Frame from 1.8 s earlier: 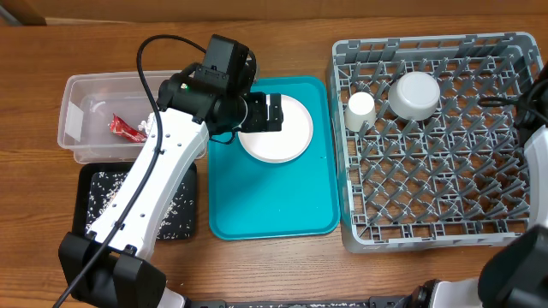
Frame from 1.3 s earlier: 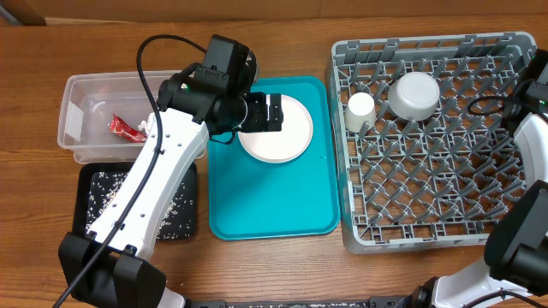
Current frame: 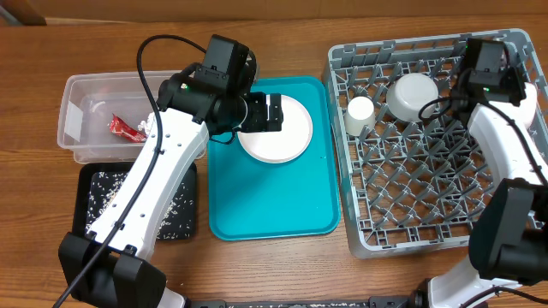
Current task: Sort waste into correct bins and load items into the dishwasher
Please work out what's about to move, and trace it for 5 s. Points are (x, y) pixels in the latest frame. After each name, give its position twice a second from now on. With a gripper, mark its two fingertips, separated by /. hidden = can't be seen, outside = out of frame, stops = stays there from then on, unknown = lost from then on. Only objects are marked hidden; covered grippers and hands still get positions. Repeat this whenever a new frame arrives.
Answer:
pale pink bowl: (513, 105) (488, 108) (484, 110) stops
robot's right gripper: (512, 92)/(518, 90) (486, 86)/(501, 81) (444, 98)/(462, 97) (377, 102)/(396, 105) (346, 107)/(362, 115) (312, 116)/(330, 119) (363, 80)/(364, 80) (403, 84)/(403, 84) (433, 88)/(435, 89) (406, 69)/(410, 71) (324, 85)/(331, 86)

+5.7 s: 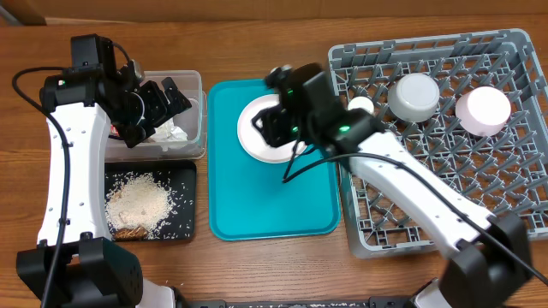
pale pink plate: (275, 128) (274, 128) (274, 128) (274, 128) (274, 128) (274, 128) (274, 128) (271, 132) (269, 137) (265, 143) (265, 144)
robot's right gripper: (251, 126)/(265, 121) (244, 148)/(257, 140) (246, 149)/(260, 141) (247, 149)/(260, 141) (253, 137)/(253, 137) (256, 141)/(256, 141) (258, 145)/(258, 145) (257, 149)/(257, 149) (253, 161)/(253, 161) (228, 187)/(230, 186) (249, 133)/(256, 131)

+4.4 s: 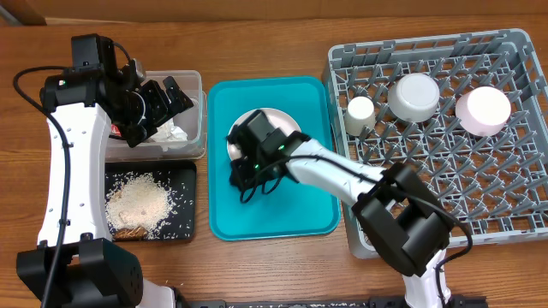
pale pink plate: (265, 143) (265, 143) (265, 143) (265, 143) (266, 142) (265, 142) (264, 143) (263, 141) (287, 108) (377, 98) (418, 112)
robot's right gripper: (233, 181)/(235, 180) (243, 148)/(247, 147) (268, 121)/(281, 118) (275, 125)/(291, 120) (279, 122)/(297, 116) (287, 132)/(304, 125) (295, 131)/(300, 129) (298, 128)/(298, 128) (334, 94)/(334, 94) (418, 82)/(418, 82) (461, 89)/(461, 89)

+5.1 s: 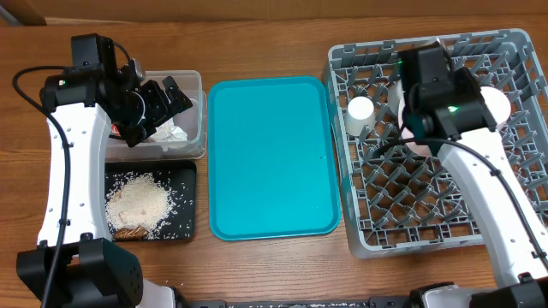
pale pink plate: (423, 115) (418, 127) (391, 144) (390, 145) (390, 145) (394, 144) (408, 142) (418, 139) stops
robot's right gripper: (462, 91)/(463, 91) (442, 101)/(460, 91) (402, 83)/(435, 72) (355, 78)/(379, 79) (316, 110)/(338, 110) (347, 121)/(372, 121) (371, 113)/(400, 114) (355, 114)/(382, 117) (332, 130)/(353, 131) (334, 139)/(350, 139) (342, 139)/(345, 139)

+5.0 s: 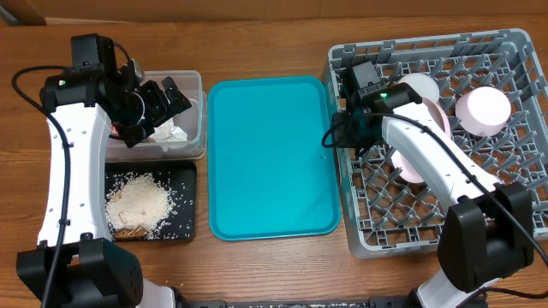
robot's right gripper: (342, 139)/(345, 139) (342, 135)/(344, 135) (337, 132)/(347, 133) (326, 91)/(369, 95) (330, 83)/(374, 88) (331, 81)/(375, 86) (395, 60)/(453, 64) (486, 173)/(546, 175) (455, 165)/(506, 169) (423, 161)/(466, 164) (408, 167)/(447, 171)

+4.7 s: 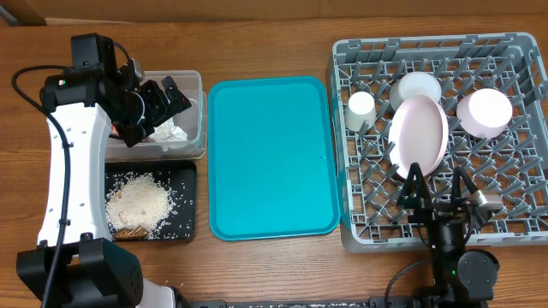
robot's left gripper: (155, 129)/(189, 104) (155, 129)/(189, 104) (156, 129)/(189, 104) (152, 130)/(187, 105) (148, 145)/(186, 120) (164, 158)/(204, 146) (163, 161)/(203, 161) (164, 179)/(204, 178) (159, 179)/(204, 183) stops
robot's right gripper: (414, 163)/(456, 167) (405, 169)/(444, 174) stops

